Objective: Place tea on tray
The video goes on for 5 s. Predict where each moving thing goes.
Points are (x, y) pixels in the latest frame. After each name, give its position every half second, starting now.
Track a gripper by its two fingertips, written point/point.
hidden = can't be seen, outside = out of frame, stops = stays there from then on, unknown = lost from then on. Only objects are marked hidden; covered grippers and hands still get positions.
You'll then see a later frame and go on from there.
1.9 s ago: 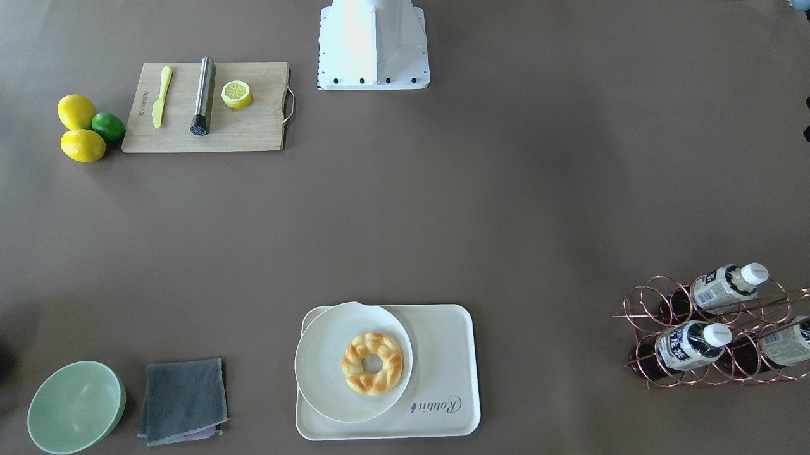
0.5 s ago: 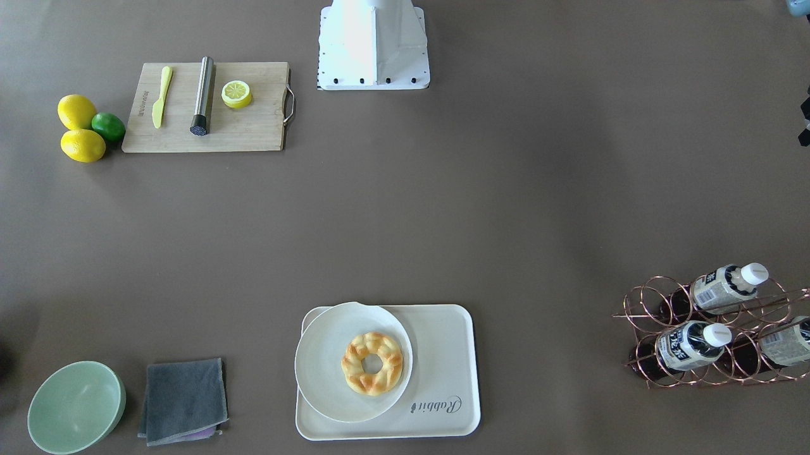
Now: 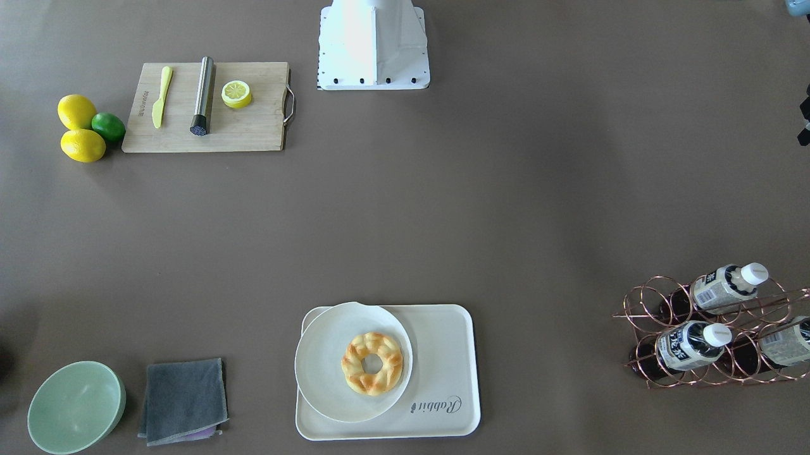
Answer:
dark tea bottle with white cap: (713, 292) (713, 292) (713, 292) (713, 292) (713, 293) (713, 294) (718, 294) (727, 294) (731, 264) (734, 225) (634, 198)
dark tea bottle with white cap: (680, 349) (680, 349) (680, 349) (680, 349) (680, 349) (680, 349) (680, 349) (680, 349) (682, 355) (684, 364) (685, 367)
robot's left gripper: outside/(805, 142) outside/(793, 156) outside/(769, 213) (778, 258)/(730, 250) (762, 263)/(720, 256) (769, 275)/(726, 267) (768, 280)/(735, 274) (780, 282)/(759, 278) outside (791, 165)/(767, 159) (608, 131)/(586, 126)

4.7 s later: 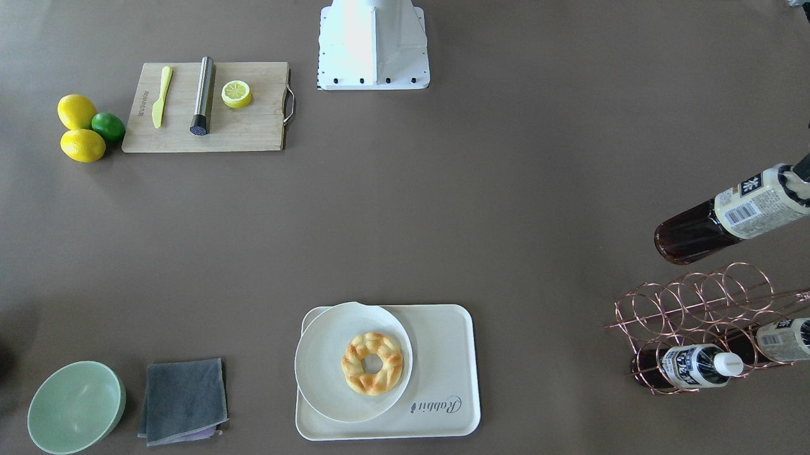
dark tea bottle with white cap: (735, 212) (584, 191) (449, 173) (422, 171) (394, 169) (379, 169) (376, 170) stops
robot's left gripper: (724, 146)/(701, 141) (549, 135)/(527, 130) (445, 147)/(425, 145) (403, 145)/(384, 143) (395, 140)/(376, 140) (393, 139)/(374, 138) (401, 135)/(367, 134) (455, 135)/(401, 133) (581, 166)/(522, 159) (684, 192)/(622, 179) (707, 203)/(645, 189)
robot's right gripper: outside outside outside outside outside outside outside outside (60, 134)/(4, 147) (274, 131)/(221, 138) (381, 119)/(328, 123)

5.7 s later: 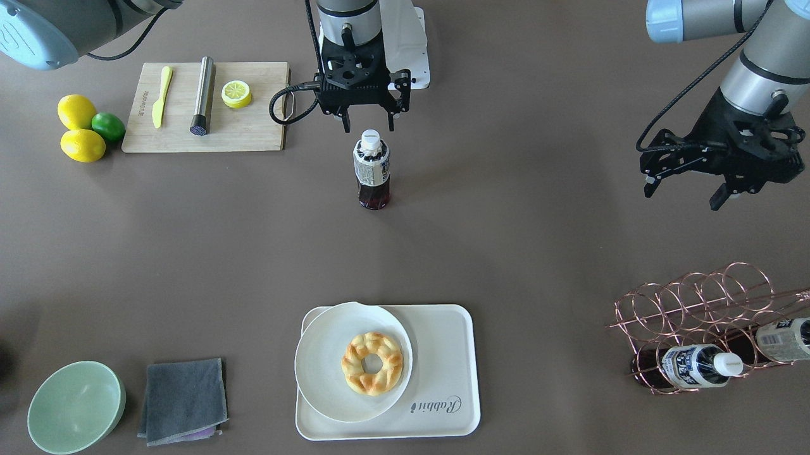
dark tea bottle with white cap: (372, 171) (377, 174) (382, 178) (395, 205) (425, 279) (449, 339) stops
robot's left gripper: (714, 207)/(653, 195) (716, 208)/(656, 196) (725, 207)/(666, 195) outside/(761, 170) outside outside outside outside outside outside outside
robot's right gripper: (393, 137)/(354, 139) (386, 140)/(363, 141) (393, 144)/(374, 145) (447, 196)/(424, 198) (478, 286)/(453, 287) (471, 313)/(448, 315) (473, 316)/(451, 318) (484, 315)/(446, 319) (483, 281)/(415, 290) (332, 242)/(265, 256) (93, 215)/(24, 233)

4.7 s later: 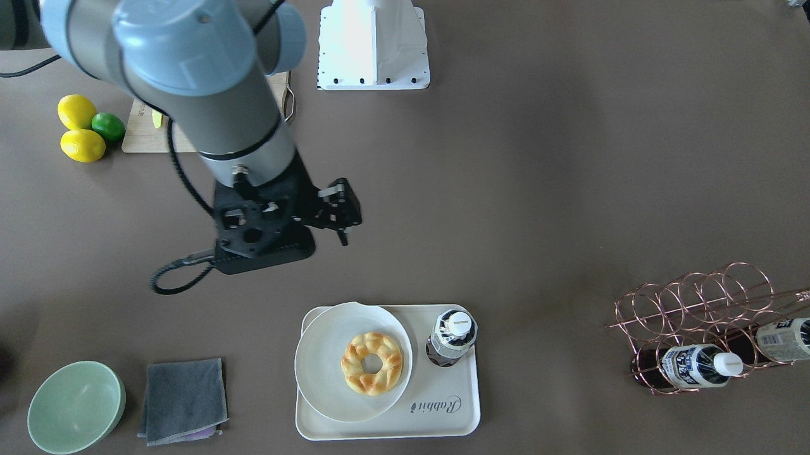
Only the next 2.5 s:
robot's left gripper: outside outside outside outside/(803, 117) stops
robot's right gripper: (251, 231)/(184, 247) (21, 211)/outside outside outside stops

